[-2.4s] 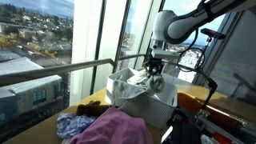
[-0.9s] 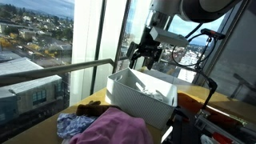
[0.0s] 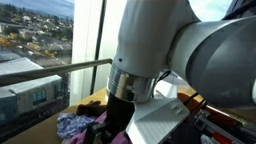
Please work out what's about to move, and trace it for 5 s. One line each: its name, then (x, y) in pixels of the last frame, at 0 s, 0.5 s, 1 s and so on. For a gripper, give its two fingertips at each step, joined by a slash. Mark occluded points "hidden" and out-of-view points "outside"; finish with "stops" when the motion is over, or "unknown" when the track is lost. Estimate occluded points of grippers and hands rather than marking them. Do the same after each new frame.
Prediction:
magenta cloth: (114, 130) (118, 135) (118, 135) (119, 125) (122, 103) (134, 61) (158, 23) hidden hidden hidden (184, 12)
purple patterned garment: (78, 127) (80, 127) (81, 127) (83, 128) (95, 125) (106, 106) (128, 73) (155, 43) (174, 29) (172, 37) (162, 57)
dark teal cloth: hidden (100, 133) (101, 134) (100, 124) (103, 103) (114, 62) (143, 27) (178, 6) (196, 0) (189, 4) (170, 17)
plush radish with green leaves: hidden hidden hidden hidden hidden (91, 136) (107, 111) (130, 77) (153, 60) (148, 68) (137, 84)
pale pink cloth: (98, 138) (98, 138) (98, 138) (99, 134) (99, 132) stops
gripper: (125, 137)/outside outside outside outside (117, 107)/(116, 107) (125, 68)/(124, 68) (148, 19)/(148, 18) outside outside outside (176, 14)/(175, 14)

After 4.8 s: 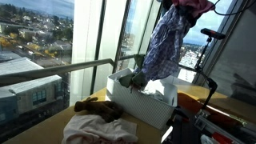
magenta cloth: (192, 3) (174, 26) (167, 49) (168, 55) (167, 58) (155, 73) (137, 79) (130, 79) (130, 79) (130, 79) hidden
purple patterned garment: (165, 48) (156, 68) (149, 77) (151, 80) (152, 82) (148, 89) (147, 91) (146, 91) (146, 91) (146, 91) hidden
dark teal cloth: (178, 9) (159, 31) (150, 50) (153, 56) (154, 58) (143, 74) (137, 82) (137, 83) (137, 83) (137, 83) hidden
plush radish with green leaves: (134, 78) (140, 89) hidden hidden hidden hidden hidden hidden hidden hidden hidden
gripper: (181, 4)/(181, 4) (164, 32)/(164, 31) (158, 52)/(158, 52) (162, 56)/(162, 56) (162, 60)/(162, 59) (155, 67)/(152, 66) (156, 58)/(146, 54) (146, 57)/(131, 50) (128, 83)/(107, 81) (113, 117)/(89, 125) (112, 132)/(89, 142)

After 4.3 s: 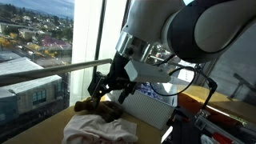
pale pink cloth: (99, 132) (98, 133) (97, 133) (96, 134) (92, 134) (95, 95) (110, 88) (127, 84) (138, 82) stops
brown plush animal: (99, 109) (99, 109) (99, 109) (98, 109) (98, 111) (98, 115) stops
gripper: (119, 102)/(96, 105) (110, 128)/(86, 139) (115, 134)/outside outside (97, 137)/(95, 138) (101, 77)/(99, 77) (127, 33)/(126, 33) (143, 50)/(142, 50) (150, 80)/(149, 80) (153, 80)/(146, 80) (148, 49)/(134, 45)

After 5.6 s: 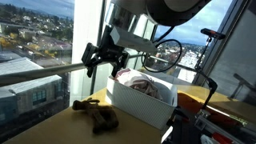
brown plush animal: (98, 115) (98, 115) (98, 115) (98, 115) (96, 116) (92, 115) (98, 82) (118, 57) (140, 65) (146, 83) (147, 95)
gripper: (112, 76)/(90, 76) (103, 99)/(81, 105) (105, 114)/(85, 125) (109, 120)/(93, 129) (104, 127)/(98, 131) (99, 128)/(99, 128) (102, 97)/(102, 97) (125, 53)/(125, 53) (147, 70)/(147, 70) (155, 101)/(155, 101) (157, 120)/(157, 120)

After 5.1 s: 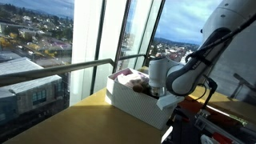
brown plush animal: (147, 97) (140, 87) (133, 79) (137, 84) (136, 84) (136, 84) (136, 84) (137, 85) (140, 87) (144, 87) (151, 88)
gripper: (157, 120)/(157, 120) (154, 110)/(150, 112) (157, 81)/(147, 82) (160, 70)/(147, 70) (157, 70)/(144, 70) (155, 76)/(143, 77) (152, 80)/(140, 83) (150, 87)/(140, 91) (146, 89)/(142, 91) (148, 89)/(146, 90) (157, 90)/(155, 90)

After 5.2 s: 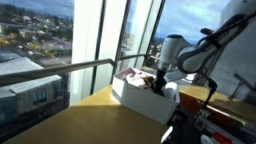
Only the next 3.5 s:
gripper: (158, 91)/(156, 91) (160, 92)/(156, 94) (165, 84)/(155, 88) (165, 76)/(154, 79) (164, 70)/(152, 70) (165, 67)/(153, 66) stops

